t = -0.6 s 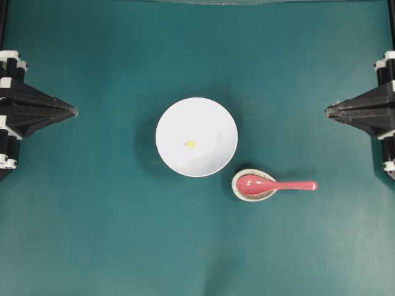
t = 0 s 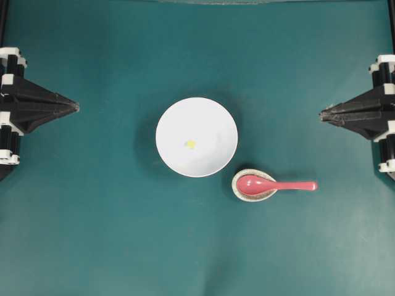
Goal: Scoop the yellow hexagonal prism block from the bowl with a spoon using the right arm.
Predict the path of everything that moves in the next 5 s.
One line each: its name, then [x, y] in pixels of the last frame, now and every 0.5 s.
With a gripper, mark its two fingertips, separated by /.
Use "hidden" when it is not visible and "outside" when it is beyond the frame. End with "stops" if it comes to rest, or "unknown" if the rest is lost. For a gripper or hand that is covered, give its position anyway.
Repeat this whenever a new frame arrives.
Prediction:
robot's right gripper: [329, 125]/[327, 107] [329, 139]/[325, 94] [307, 147]/[304, 107] [291, 165]/[288, 128] [292, 183]/[288, 149] [290, 198]/[285, 165] [289, 199]/[285, 167] stops

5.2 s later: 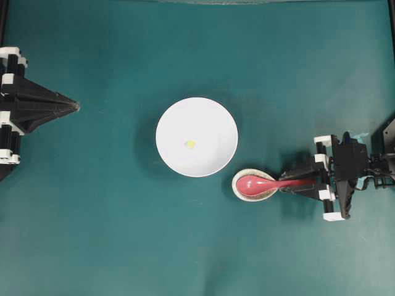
red ceramic spoon: [272, 184] [271, 185] [260, 169] [250, 154] [235, 138] [223, 136] [221, 138] [209, 137] [198, 135] [192, 131] [188, 127]
yellow hexagonal block: [191, 144] [191, 144] [191, 144] [191, 144] [191, 144] [191, 144] [190, 144] [181, 140] [173, 136] [171, 132] [170, 126]
robot's right gripper: [287, 195]/[284, 171] [286, 194]/[284, 173] [282, 189]/[280, 167] [269, 161]/[270, 139] [253, 146]/[256, 125] [236, 144]/[239, 123] [232, 146]/[237, 126] [222, 145]/[226, 126] [206, 140]/[211, 121] [198, 139]/[203, 120] [201, 133]/[206, 113]

